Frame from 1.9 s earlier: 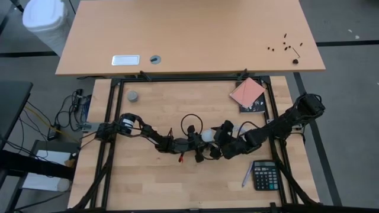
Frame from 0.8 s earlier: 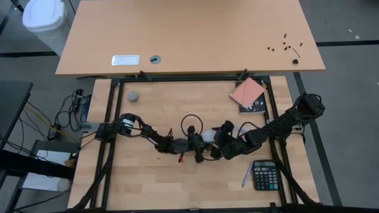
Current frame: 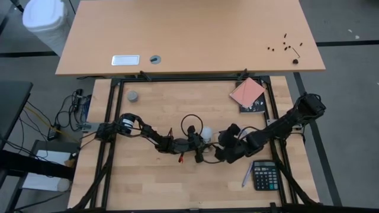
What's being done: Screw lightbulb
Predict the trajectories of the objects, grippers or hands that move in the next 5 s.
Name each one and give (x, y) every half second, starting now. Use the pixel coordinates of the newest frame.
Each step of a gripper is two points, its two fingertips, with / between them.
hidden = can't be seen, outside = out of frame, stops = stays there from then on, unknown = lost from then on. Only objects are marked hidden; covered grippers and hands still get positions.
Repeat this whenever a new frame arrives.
white lightbulb: (206, 134) (206, 134) (206, 134) (210, 128) (214, 122) (216, 118) (216, 116) (215, 114) (213, 119) (209, 127) (209, 126)
robot's left gripper: (208, 138)/(210, 145) (209, 138)/(211, 145) (209, 138)/(211, 145) (209, 138)/(211, 145) (209, 138)/(211, 145) (207, 134)/(210, 141) (206, 134)/(209, 143) (202, 134)/(205, 143) (198, 134)/(201, 143) (193, 132)/(195, 142) (191, 129)/(193, 139)
robot's right gripper: (212, 145)/(219, 133) (208, 145)/(214, 133) (205, 142)/(209, 132) (203, 138)/(206, 129) (205, 133)/(206, 126) (217, 120)/(220, 115) (213, 119)/(218, 116) (212, 121)/(217, 117) (212, 123)/(218, 118) (220, 124)/(225, 117) (230, 135)/(231, 124)

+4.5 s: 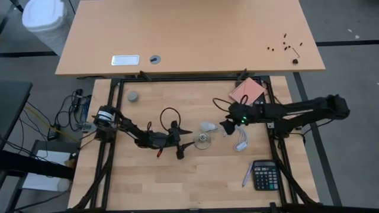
robot's left gripper: (193, 132)/(195, 142) (191, 129)/(193, 139) (181, 143)/(181, 154) (166, 143)/(165, 153) (166, 143)/(165, 152) (160, 142)/(159, 151) (155, 140)/(154, 149) (152, 138)/(150, 147) (151, 136)/(149, 145) stops
robot's right gripper: (220, 124)/(225, 117) (230, 135)/(231, 124) (236, 147)/(235, 134) (236, 147)/(235, 135) (236, 147)/(235, 136) (235, 148)/(234, 137) (235, 148)/(235, 137) (236, 147)/(235, 137) (235, 142)/(235, 131) (237, 133)/(237, 124) (240, 126)/(240, 117)

